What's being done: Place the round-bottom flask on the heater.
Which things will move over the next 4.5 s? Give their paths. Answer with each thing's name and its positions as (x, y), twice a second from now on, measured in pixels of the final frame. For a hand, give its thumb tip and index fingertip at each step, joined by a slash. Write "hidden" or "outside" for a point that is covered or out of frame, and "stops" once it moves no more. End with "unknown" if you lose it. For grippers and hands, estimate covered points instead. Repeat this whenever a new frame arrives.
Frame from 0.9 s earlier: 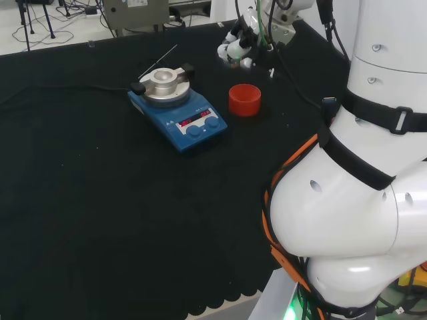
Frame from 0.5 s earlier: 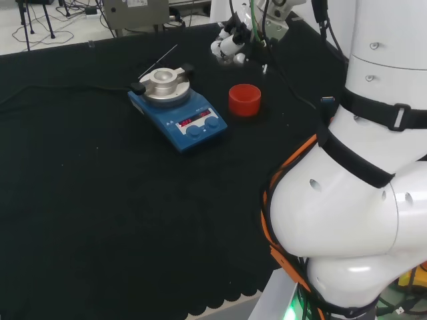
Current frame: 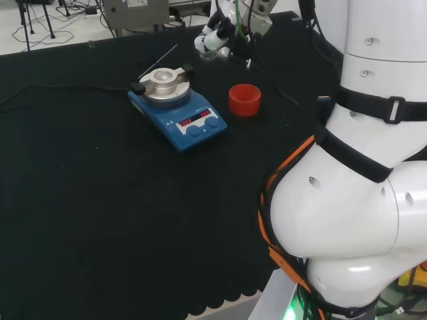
clear round-bottom flask: (208, 52) (191, 57) (176, 61) (169, 64) (165, 67) (163, 71) stops
robot hand: (199, 45)/(207, 40) (183, 49)/(191, 44) (169, 53)/(176, 47) (163, 56)/(170, 51) (159, 59)/(167, 54) (159, 62)/(166, 57) (158, 63)/(164, 56) (158, 63)/(165, 53) (159, 63)/(166, 50) (159, 63)/(166, 49)

